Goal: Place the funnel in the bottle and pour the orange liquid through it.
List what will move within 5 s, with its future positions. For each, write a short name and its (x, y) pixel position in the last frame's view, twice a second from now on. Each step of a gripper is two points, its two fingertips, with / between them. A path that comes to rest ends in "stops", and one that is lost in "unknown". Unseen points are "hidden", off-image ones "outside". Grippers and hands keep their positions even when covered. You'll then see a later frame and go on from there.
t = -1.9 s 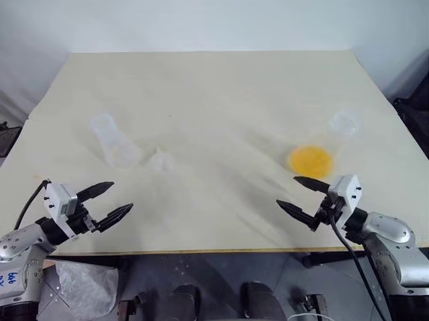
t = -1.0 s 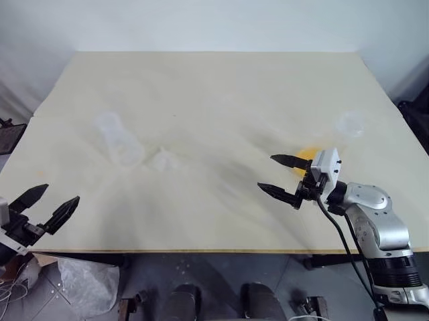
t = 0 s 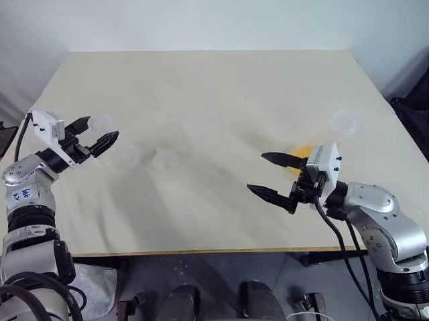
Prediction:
translucent plastic conical flask: (116, 142) (111, 141) (125, 141) (197, 153) (233, 162) (243, 164) (245, 165) (245, 165) (243, 164) stops
small clear funnel: (164, 160) (165, 159) (170, 154) hidden (169, 125) (171, 126) (175, 131) (179, 138) (179, 143) (184, 145) (179, 144)
tall clear carafe: (324, 146) (324, 146) (325, 146) (328, 146) (331, 147) (334, 148) (334, 148) (332, 147) (330, 147) (334, 148) (328, 146)
left gripper: (92, 116)/(119, 132) (96, 115)/(116, 126) (112, 114)/(131, 127) (194, 120)/(208, 142) (237, 131)/(249, 156) (256, 137)/(264, 165) (238, 133)/(246, 162) (201, 126)/(211, 152) (138, 138)/(152, 160) (146, 135)/(157, 159) (168, 136)/(177, 159)
right gripper: (261, 154)/(247, 185) (263, 153)/(248, 183) (268, 155)/(253, 185) (289, 161)/(273, 190) (300, 165)/(283, 192) (301, 166)/(282, 192) (301, 162)/(282, 189) (302, 155)/(284, 184) (301, 154)/(284, 184) (299, 159)/(280, 188) (301, 169)/(280, 197)

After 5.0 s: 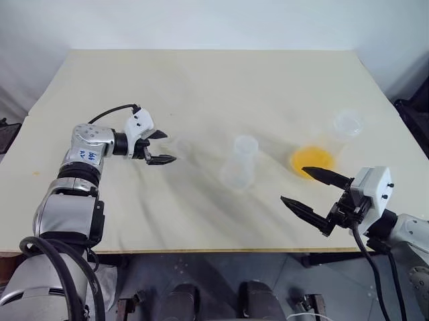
small clear funnel: (179, 144) (179, 144) (178, 143) (178, 141) (176, 132) (175, 167) (174, 177) (163, 173) (157, 168) (159, 166) (161, 165)
left gripper: (168, 136)/(177, 159) (170, 138)/(180, 159) (171, 142)/(177, 154) (172, 144)/(176, 149) (168, 139)/(171, 144) (166, 170)/(169, 176) (165, 179)/(166, 194) (158, 175)/(158, 199) (159, 172)/(165, 194) (162, 163)/(171, 186) (168, 159)/(178, 183)
right gripper: (301, 169)/(280, 197) (307, 173)/(284, 201) (308, 172)/(284, 199) (309, 168)/(285, 196) (309, 160)/(285, 189) (305, 162)/(283, 190) (301, 163)/(280, 192) stops

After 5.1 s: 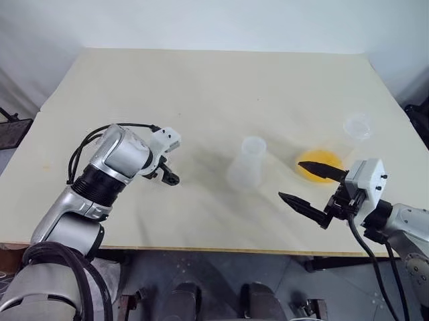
small clear funnel: (161, 165) (162, 165) (164, 164) (193, 148) (229, 132) (265, 116) (263, 122) (263, 128) (260, 136) (255, 140) (252, 142)
left gripper: (170, 159)/(179, 183) (171, 159)/(180, 180) (168, 167)/(172, 172) (197, 154)/(200, 160) (231, 142)/(234, 148) (265, 129)/(267, 137) (263, 133)/(266, 141) (263, 133)/(266, 145) (262, 128)/(267, 151) (261, 125)/(266, 154) (234, 132)/(234, 162)
right gripper: (298, 162)/(278, 193) (296, 163)/(278, 194) (297, 162)/(279, 192) (302, 159)/(281, 187) (306, 155)/(283, 183) (310, 150)/(285, 178) (308, 148)/(284, 177) (308, 150)/(283, 179) (308, 150)/(283, 179) (308, 150)/(283, 179) (317, 147)/(293, 176)

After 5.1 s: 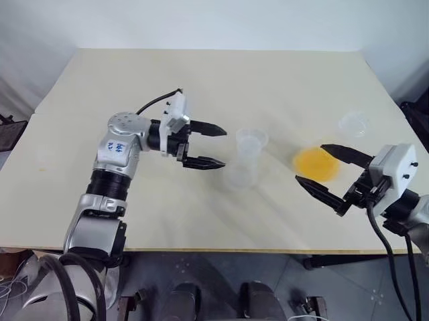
translucent plastic conical flask: (246, 165) (246, 165) (243, 164) (240, 164) stops
tall clear carafe: (332, 148) (335, 148) (333, 148) (330, 147) (331, 147) (328, 142) (309, 127) (294, 118) (286, 106) (286, 99) (286, 92)
left gripper: (227, 134)/(226, 165) (198, 145)/(199, 175) (197, 142)/(199, 173) (196, 140)/(198, 173) (195, 140)/(198, 174) (197, 138)/(200, 171) (205, 132)/(208, 164) (206, 131)/(208, 165) (204, 133)/(206, 166) stops
right gripper: (320, 146)/(295, 176) (391, 157)/(352, 175) (381, 147)/(345, 161) (364, 128)/(333, 139) (355, 115)/(324, 124) (349, 113)/(320, 119) (321, 96)/(291, 110) (284, 90)/(265, 115) (262, 82)/(250, 114) (256, 84)/(251, 115) (250, 86)/(252, 116)

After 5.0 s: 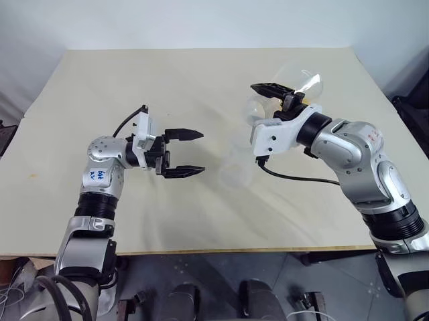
tall clear carafe: (286, 92) (285, 88) (284, 85) (282, 83) (283, 78) (284, 77) (286, 78) (287, 78) (287, 79) (287, 77) (286, 74)
right gripper: (250, 86)/(252, 116) (247, 87)/(252, 117) (244, 89)/(252, 120) (242, 91)/(252, 123) (241, 90)/(252, 122) (242, 90)/(253, 121) (244, 91)/(256, 122) stops

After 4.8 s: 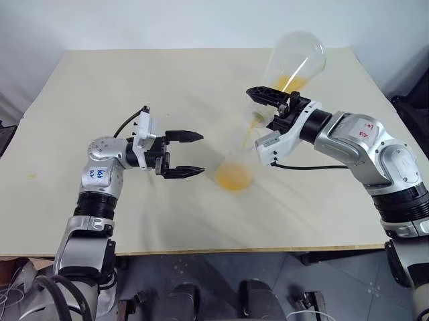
tall clear carafe: (287, 74) (284, 73) (282, 73) (282, 74) (279, 74) (279, 71) (281, 71) (288, 81) (294, 90) (327, 120) (327, 140)
right gripper: (245, 91)/(258, 120) (243, 91)/(257, 121) (242, 93)/(256, 122) (240, 94)/(256, 123) (237, 97)/(255, 125) (237, 97)/(255, 123) (244, 93)/(257, 118) (272, 81)/(267, 100) (301, 68)/(277, 82) (344, 92)/(316, 96) (344, 107)/(316, 111)

